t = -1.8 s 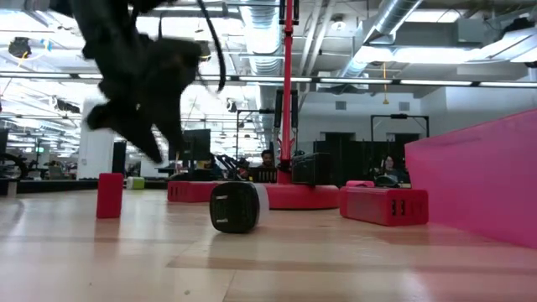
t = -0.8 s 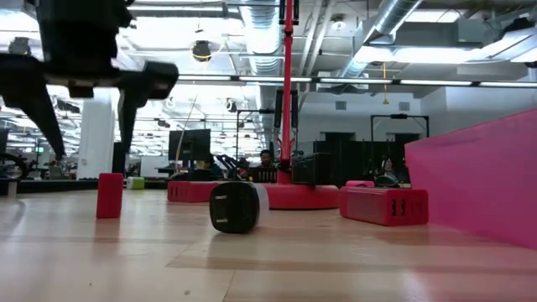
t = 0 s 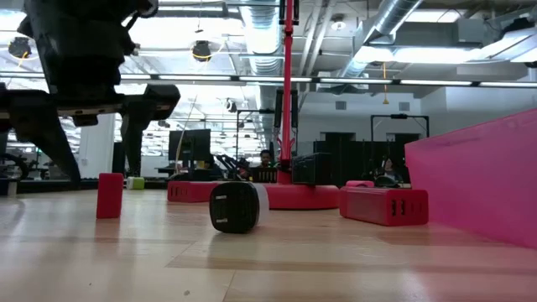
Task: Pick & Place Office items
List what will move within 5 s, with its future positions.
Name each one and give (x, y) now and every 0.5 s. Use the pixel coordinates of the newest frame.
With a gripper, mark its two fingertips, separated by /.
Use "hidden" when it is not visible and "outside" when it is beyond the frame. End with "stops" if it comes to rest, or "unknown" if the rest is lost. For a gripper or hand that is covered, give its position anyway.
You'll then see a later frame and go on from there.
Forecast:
small red power bank: (110, 195) (110, 195) (127, 192) (168, 171) (249, 108) (276, 134) (274, 155) hidden hidden hidden hidden
robot's left gripper: (136, 177)/(84, 187) (143, 194)/(92, 206) (128, 199)/(112, 203) (178, 180)/(172, 181) (242, 114)/(244, 111) (281, 147)/(284, 144) (272, 158)/(278, 153) (271, 138)/(282, 126) (196, 102)/(208, 100) (149, 132)/(171, 132) (142, 147)/(163, 149)

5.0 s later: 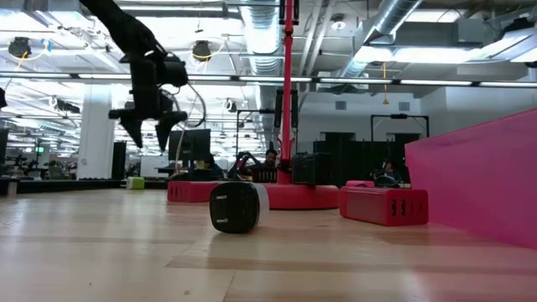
robot's left gripper: (142, 147)/(163, 149) (146, 147)/(161, 149) (159, 142)/(162, 138) (128, 97)/(139, 65) (144, 84)/(167, 52) (130, 91)/(148, 73) (122, 51)/(134, 31) (130, 45)/(141, 29) (138, 41)/(150, 24) (145, 34)/(156, 14) (146, 32)/(156, 11)
robot's right gripper: outside outside outside outside outside outside (352, 1)/(374, 25) (317, 65)/(344, 80) (306, 94)/(341, 106) (313, 128)/(347, 134) (310, 152)/(346, 157)

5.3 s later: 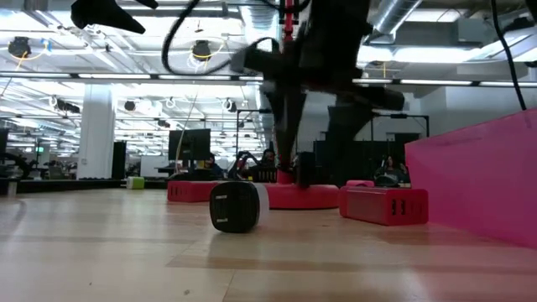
black power bank: (315, 169) (315, 169) (315, 169) (345, 142) (380, 94) (383, 76) (336, 113) hidden hidden hidden hidden
robot's left gripper: (146, 32)/(156, 9) (149, 29)/(157, 4) (149, 28)/(157, 4) (149, 28)/(157, 4) (149, 29)/(157, 4) (127, 40)/(127, 17) (146, 33)/(157, 9) (151, 37)/(165, 15) (150, 38)/(163, 19) stops
robot's right gripper: (295, 160)/(330, 166) (298, 169)/(333, 172) (318, 171)/(328, 172) (346, 163)/(354, 163) (396, 69)/(403, 70) (385, 74)/(390, 77) (341, 114)/(343, 118) (298, 131)/(300, 135) (290, 138)/(293, 143) (282, 134)/(289, 144) (327, 124)/(340, 133)

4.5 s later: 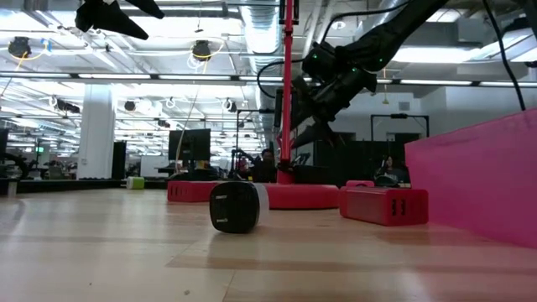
small pink charger: (360, 190) (360, 190) (360, 190) (360, 190) (361, 190) (372, 159) (457, 97) (527, 69) hidden hidden hidden
robot's left gripper: (150, 38)/(163, 19) (149, 39)/(162, 21) (137, 59)/(153, 45) (138, 61)/(154, 46) (138, 61)/(153, 45) (138, 61)/(153, 45) (137, 61)/(153, 46) (143, 58)/(159, 40) (146, 60)/(163, 41) stops
robot's right gripper: (282, 134)/(289, 144) (327, 124)/(340, 133) (356, 144)/(370, 147) (353, 183)/(371, 183) (353, 188)/(366, 188) (366, 157)/(374, 158) (460, 92)/(462, 104) outside outside outside outside

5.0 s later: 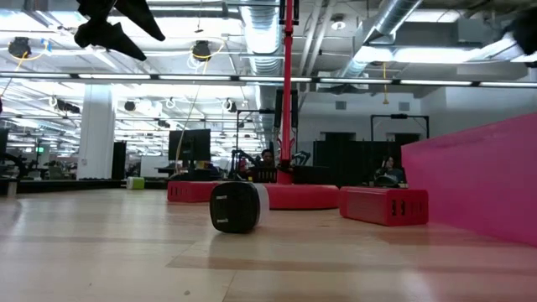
robot's left gripper: (147, 60)/(163, 42) (147, 59)/(164, 42) (149, 58)/(165, 40) (153, 54)/(168, 33) (151, 55)/(164, 32) (152, 57)/(166, 34) (161, 47)/(174, 19) stops
robot's right gripper: outside outside outside outside (475, 144)/(511, 144) (449, 145)/(477, 150) (429, 164)/(449, 168) (439, 176)/(461, 183) (398, 148)/(416, 157) (405, 151)/(423, 158) (406, 146)/(419, 152)

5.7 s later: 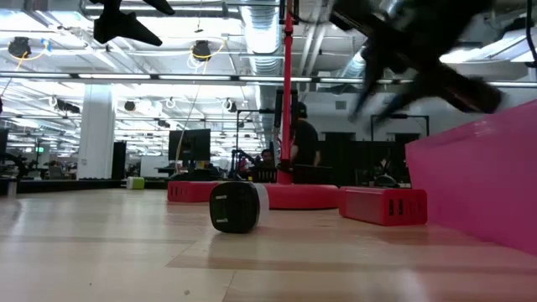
large red power bank: (383, 206) (383, 206) (383, 206) (383, 206) (383, 206) (379, 206) (375, 206) (370, 206) stops
robot's left gripper: (162, 45)/(173, 18) (163, 45)/(173, 17) (173, 33)/(182, 4) (173, 31)/(182, 1) (173, 31)/(182, 1) (174, 31)/outside (175, 28)/outside (176, 28)/outside (177, 26)/outside (180, 21)/outside (181, 19)/outside
robot's right gripper: (357, 123)/(368, 131) (486, 100)/(502, 100) outside outside outside outside outside (500, 114)/(515, 117) outside outside outside

